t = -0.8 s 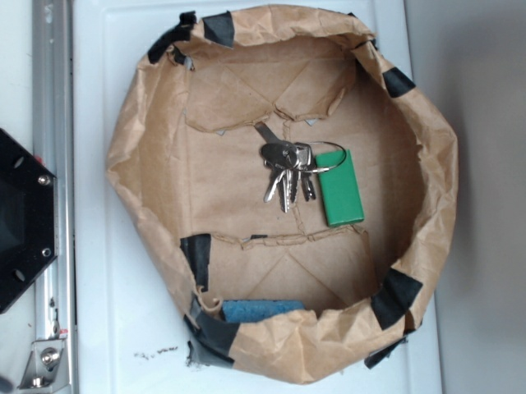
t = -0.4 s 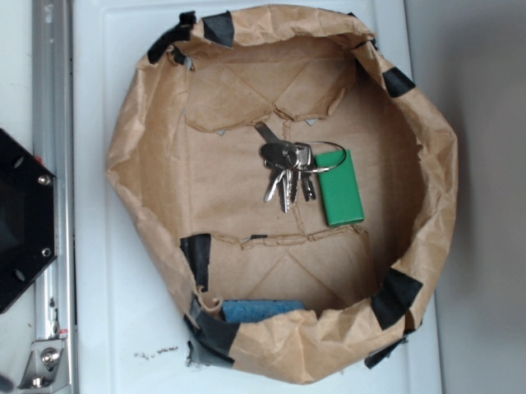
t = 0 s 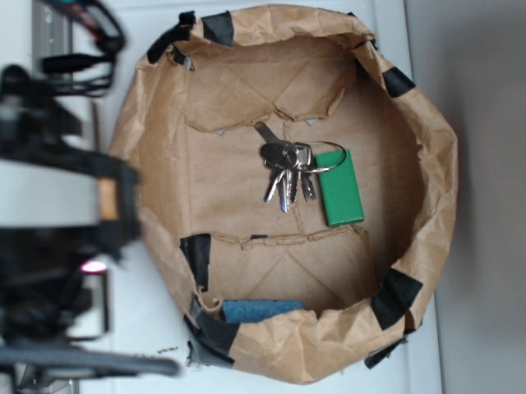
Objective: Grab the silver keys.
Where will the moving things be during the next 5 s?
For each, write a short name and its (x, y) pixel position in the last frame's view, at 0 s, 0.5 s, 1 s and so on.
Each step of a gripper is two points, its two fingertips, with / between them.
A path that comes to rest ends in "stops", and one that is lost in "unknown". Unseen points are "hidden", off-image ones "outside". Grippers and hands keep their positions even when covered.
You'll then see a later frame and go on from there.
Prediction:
black robot gripper: (78, 152)/(78, 254) (199, 149)/(195, 239) (230, 137)/(226, 222) (261, 126)/(257, 205) (288, 131)/(284, 205) (304, 158)/(299, 232) (314, 146)/(309, 220) (324, 134)/(318, 208) (312, 127)/(306, 201) (299, 131)/(291, 202) (306, 138)/(298, 204)

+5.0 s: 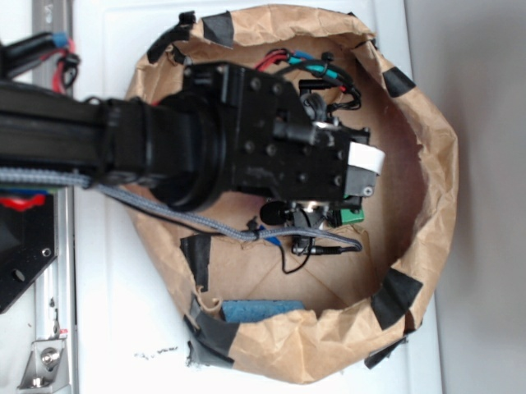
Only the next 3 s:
silver keys on a ring: hidden hidden hidden hidden (311, 171) hidden (230, 160)
green rectangular block: (339, 187) hidden hidden hidden (364, 183) stops
black robot gripper: (306, 138)/(298, 204) (319, 145)/(308, 205) (325, 157)/(316, 194) (323, 164)/(320, 181) (328, 160)/(325, 176) (280, 122)/(277, 138) (236, 109)/(233, 125)

